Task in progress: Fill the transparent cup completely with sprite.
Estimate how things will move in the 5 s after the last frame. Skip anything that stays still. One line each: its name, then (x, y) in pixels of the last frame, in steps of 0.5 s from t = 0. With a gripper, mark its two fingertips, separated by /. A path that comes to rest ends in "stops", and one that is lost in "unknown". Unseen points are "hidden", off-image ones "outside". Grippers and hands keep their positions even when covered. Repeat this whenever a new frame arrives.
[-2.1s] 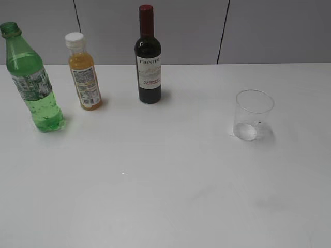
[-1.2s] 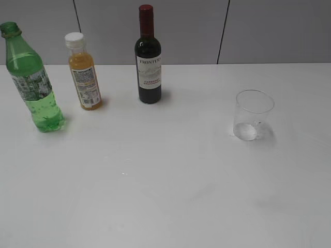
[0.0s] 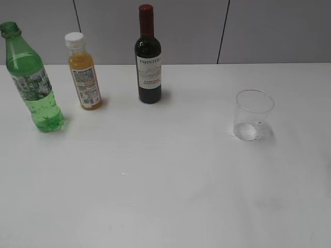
transparent cup: (252, 115) (252, 115) (252, 115) (252, 115) (252, 115) (252, 115) (252, 115) (252, 115) (252, 114) (249, 113) (243, 106)
robot's right gripper: outside (293, 90)/(327, 83) (264, 98)/(298, 90) (254, 107)/(285, 100) (250, 114)/(281, 106) (244, 133)/(274, 124) (245, 113)/(275, 105) (238, 132)/(265, 124) (229, 120)/(255, 113) (222, 119)/(244, 112) (224, 115)/(243, 109)

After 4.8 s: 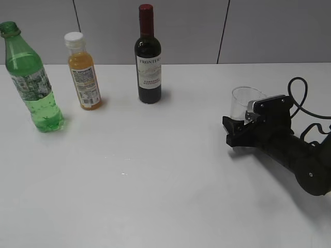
transparent cup: (247, 112) (233, 97) (202, 124) (157, 126) (144, 128) (140, 136) (139, 139) stops
robot's right gripper: (224, 118)/(243, 112) (206, 108)/(223, 97) (177, 143)/(185, 122) (140, 148)/(145, 124) (127, 146)/(132, 126) (123, 160)/(126, 138) (122, 162)/(126, 135) (149, 159)/(152, 133) (185, 128)/(190, 104) (250, 63)/(271, 43) (292, 41)/(321, 40)

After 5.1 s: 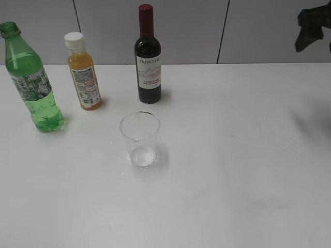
robot's right gripper: (304, 46)/outside outside outside outside stops

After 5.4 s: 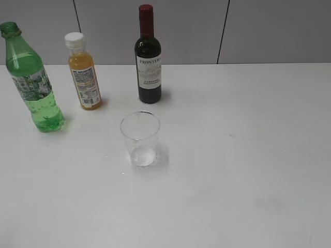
robot's left gripper: outside outside outside outside outside/(18, 104) outside/(25, 95) (3, 92)/(34, 95) (12, 87)/(41, 89) (18, 86)/(44, 88) (19, 86)/(39, 87) (3, 79)/(28, 81)

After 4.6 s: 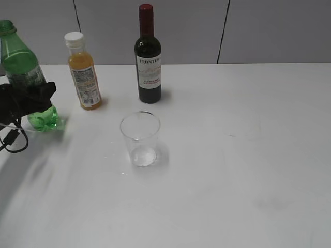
green sprite bottle: (28, 79) (38, 81) (47, 83) (54, 85) (55, 87) stops
robot's left gripper: (16, 85)/(37, 87) (7, 78)/(33, 82) (27, 86)/(52, 98) (25, 83)/(46, 101) (19, 77)/(37, 97) (16, 78)/(31, 99) (17, 77)/(30, 99) (18, 77)/(28, 100) (17, 75)/(27, 98) (18, 74)/(26, 97) (19, 73)/(27, 96)

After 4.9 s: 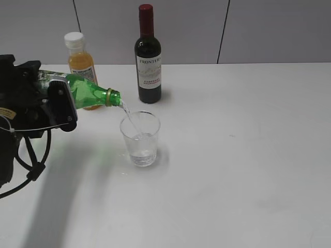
green sprite bottle: (55, 88) (57, 89) (57, 88) (57, 87) (57, 86) (44, 80) (30, 74) (10, 69) (13, 72) (21, 78) (25, 80)
robot's left gripper: (18, 74)/(26, 96) (22, 72)/(29, 95) (22, 72)/(28, 94) (22, 71)/(28, 94) (23, 74)/(36, 95) (24, 79)/(49, 93) (15, 90)/(43, 92) outside/(10, 80) outside/(15, 78) (4, 95)/(27, 92) (3, 93)/(35, 91)

